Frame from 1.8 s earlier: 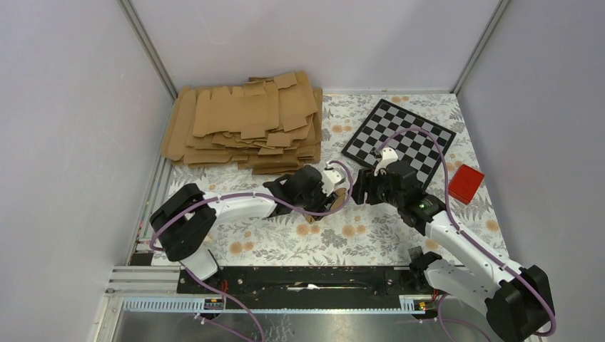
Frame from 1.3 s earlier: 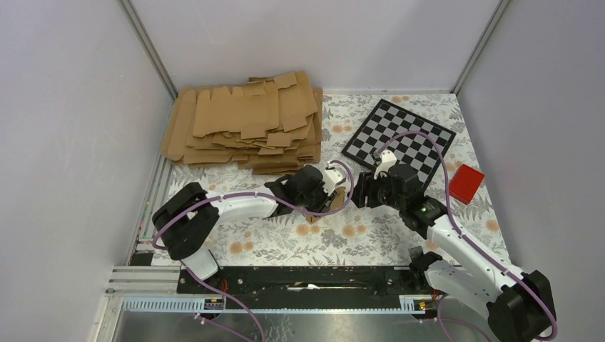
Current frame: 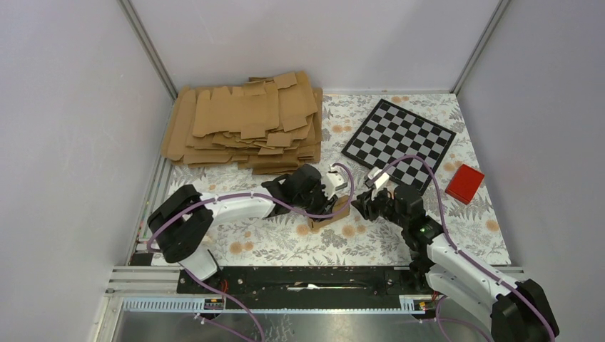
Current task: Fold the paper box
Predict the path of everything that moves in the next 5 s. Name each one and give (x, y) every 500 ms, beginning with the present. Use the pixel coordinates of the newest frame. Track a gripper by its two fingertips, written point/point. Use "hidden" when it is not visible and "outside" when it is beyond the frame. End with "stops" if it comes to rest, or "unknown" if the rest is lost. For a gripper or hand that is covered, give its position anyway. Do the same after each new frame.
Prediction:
robot's right gripper: (351, 201)/(356, 196) (350, 201)/(354, 197) (348, 200)/(350, 198) (347, 199)/(349, 196) (345, 198)/(348, 195) (344, 203)/(349, 197) (342, 203)/(343, 201) (340, 198)/(341, 198) (337, 195)/(339, 194) (337, 196)/(341, 194) (336, 197)/(345, 191)

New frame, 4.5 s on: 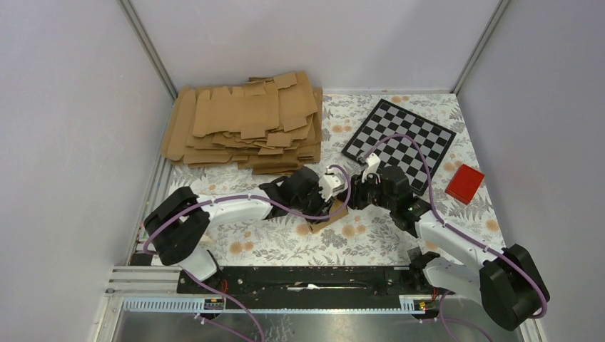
robot's right gripper: (337, 196)/(341, 194) (336, 197)/(345, 191) (341, 195)/(342, 194) (339, 198)/(345, 194) (338, 190)/(354, 187) (340, 185)/(353, 187) (343, 192)/(354, 193) (345, 192)/(355, 193) (347, 191)/(351, 191) (348, 187)/(351, 187) (346, 189)/(346, 189)

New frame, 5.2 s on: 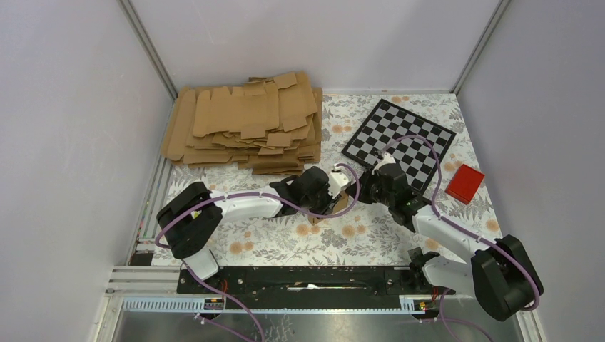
robot's left gripper: (327, 206)/(331, 211) (327, 206)/(331, 211) (327, 205)/(331, 210) (327, 205)/(331, 210) (326, 205)/(331, 211) (327, 207)/(330, 212) (329, 210)/(332, 216) (324, 198)/(336, 215) (324, 203)/(324, 203) (297, 198)/(316, 211) (285, 190)/(304, 211)
robot's right gripper: (347, 189)/(347, 189) (345, 191)/(345, 191) (345, 181)/(345, 181) (350, 190)/(351, 190) (340, 195)/(357, 195) (340, 187)/(356, 200) (333, 193)/(341, 214) (339, 198)/(342, 205) (342, 197)/(344, 204) (347, 203)/(349, 211) (347, 200)/(349, 208)

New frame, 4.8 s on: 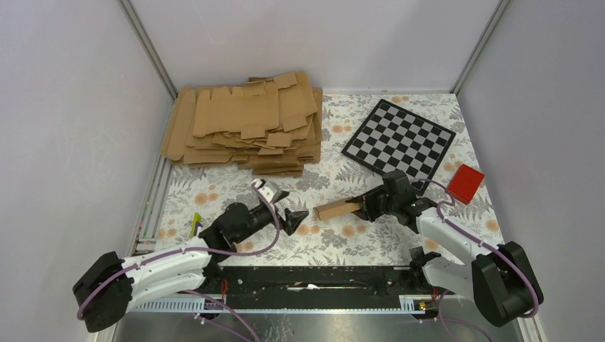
small brown cardboard box: (337, 209) (337, 205) (337, 196) (337, 200) (339, 204) (339, 208) (338, 212) (339, 215) (342, 220) (347, 221) (351, 220)
robot's left gripper: (289, 192)/(308, 211) (282, 182)/(302, 204) (292, 191)/(308, 217) (309, 191)/(320, 218) (322, 202)/(325, 211) (320, 203)/(323, 211) (321, 214)/(324, 220) (324, 216)/(327, 222) (328, 220)/(330, 226) (332, 219)/(334, 224) (336, 221)/(338, 227)
robot's right gripper: (347, 201)/(349, 208) (347, 197)/(349, 205) (348, 189)/(350, 197) (348, 193)/(349, 201) (348, 194)/(350, 207) (351, 188)/(356, 212) (354, 186)/(374, 192) (345, 196)/(365, 196) (341, 193)/(355, 192) (335, 207)/(336, 207) (335, 211)/(336, 211)

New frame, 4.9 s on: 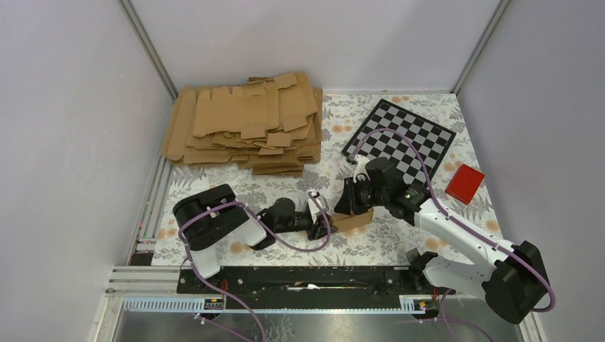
small brown cardboard box: (351, 220) (351, 218) (351, 218) (351, 217) (351, 215) (351, 213) (350, 213) (352, 211) (383, 177) (434, 159) (444, 154)
robot's left gripper: (335, 222)/(337, 228) (336, 220)/(338, 226) (336, 220)/(338, 226) (336, 220)/(338, 227) (336, 221)/(338, 227) (336, 215)/(338, 222) (338, 214)/(340, 221) (337, 213)/(341, 225) (333, 205)/(343, 228) stops
robot's right gripper: (335, 209)/(336, 209) (340, 224)/(341, 224) (333, 211)/(333, 211) (334, 213)/(334, 213) (334, 215)/(342, 213) (351, 191)/(372, 206) (353, 205)/(363, 221) (353, 206)/(357, 213) (379, 176)/(382, 182) (436, 155)/(438, 162) (444, 148)/(445, 155)

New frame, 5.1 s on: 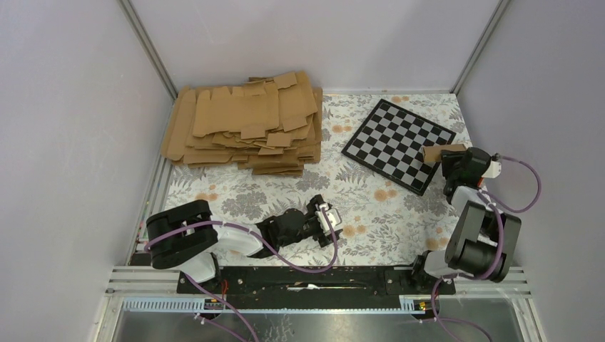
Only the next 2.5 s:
robot's left gripper: (332, 205)/(342, 229) (329, 203)/(342, 228) (298, 178)/(321, 191) (236, 164)/(264, 162) (201, 175)/(226, 166) (204, 170)/(229, 164)
robot's right gripper: (444, 150)/(445, 157) (447, 147)/(451, 171) (407, 145)/(425, 160) (397, 160)/(417, 171) (404, 159)/(428, 167) (400, 167)/(424, 172)

